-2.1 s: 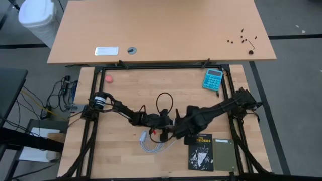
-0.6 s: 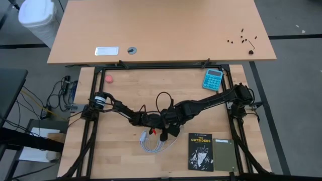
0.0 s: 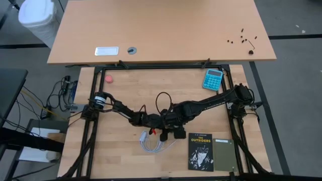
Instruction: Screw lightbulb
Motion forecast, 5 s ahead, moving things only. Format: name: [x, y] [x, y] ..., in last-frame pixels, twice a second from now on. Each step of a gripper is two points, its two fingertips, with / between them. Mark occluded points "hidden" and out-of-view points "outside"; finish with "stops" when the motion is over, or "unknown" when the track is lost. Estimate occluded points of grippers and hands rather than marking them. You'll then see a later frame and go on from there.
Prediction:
robot's left gripper: [177, 125]/[177, 130] [176, 125]/[177, 130] [176, 124]/[176, 130] [176, 124]/[177, 130] [176, 124]/[177, 130] [176, 124]/[177, 130] [176, 124]/[177, 130] [176, 124]/[176, 130] [176, 124]/[176, 130] [176, 122]/[176, 127] [172, 116]/[173, 121]
robot's right gripper: [176, 129]/[176, 120] [180, 129]/[174, 121] [180, 126]/[173, 119] [181, 127]/[174, 119] [181, 126]/[173, 118] [180, 127]/[173, 119] [180, 125]/[174, 119] [179, 120]/[174, 113] [184, 117]/[180, 109] [195, 119]/[193, 109] [195, 113]/[198, 104]

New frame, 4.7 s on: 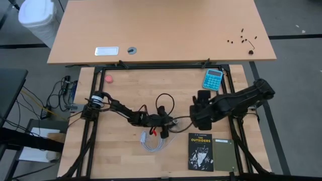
white lightbulb: hidden [198, 112] [198, 110] [199, 109] [196, 111] [194, 114] [190, 116] [189, 116] [193, 115] [196, 113] [197, 112]
robot's left gripper: [174, 119]/[175, 125] [172, 116]/[173, 121] [172, 116]/[173, 121] [172, 116]/[174, 121] [172, 117]/[173, 123] [169, 118]/[169, 124] [165, 114]/[166, 120] [161, 107]/[162, 112] [162, 114]/[161, 121] [155, 136]/[151, 142] [144, 135]/[141, 140]
robot's right gripper: [198, 115]/[197, 105] [194, 112]/[198, 104] [192, 106]/[198, 101] [193, 105]/[199, 101] [191, 109]/[197, 103] [195, 105]/[201, 98] [197, 101]/[203, 93] [198, 108]/[203, 98] [201, 117]/[205, 108] [201, 129]/[202, 119] [201, 130]/[201, 121]

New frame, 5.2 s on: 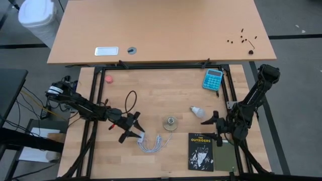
white lightbulb: [198, 112] [195, 114] [191, 116] [190, 116] [193, 115] [196, 113] [197, 113] [195, 114] [193, 115] [192, 116] [191, 116]
robot's left gripper: [145, 133]/[142, 138] [146, 129]/[144, 134] [141, 127]/[139, 133] [134, 127]/[132, 132] [129, 124]/[127, 130] [126, 121]/[123, 127] [124, 119]/[120, 125] [125, 114]/[123, 120] [126, 109]/[125, 114] stops
robot's right gripper: [201, 133]/[201, 123] [201, 134]/[200, 124] [203, 130]/[202, 120] [203, 130]/[202, 120] [202, 128]/[202, 119] [201, 120]/[201, 112] [202, 110]/[202, 104] [204, 100]/[204, 96] [204, 92]/[206, 88] [208, 82]/[212, 80] [210, 79]/[214, 78]

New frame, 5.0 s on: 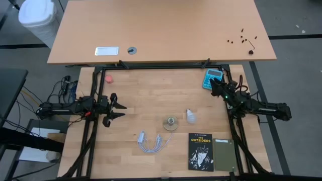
robot's right gripper: [210, 79]/[214, 78] [210, 79]/[214, 78] [210, 79]/[214, 78] [204, 96]/[204, 89] [208, 119]/[203, 108] stops

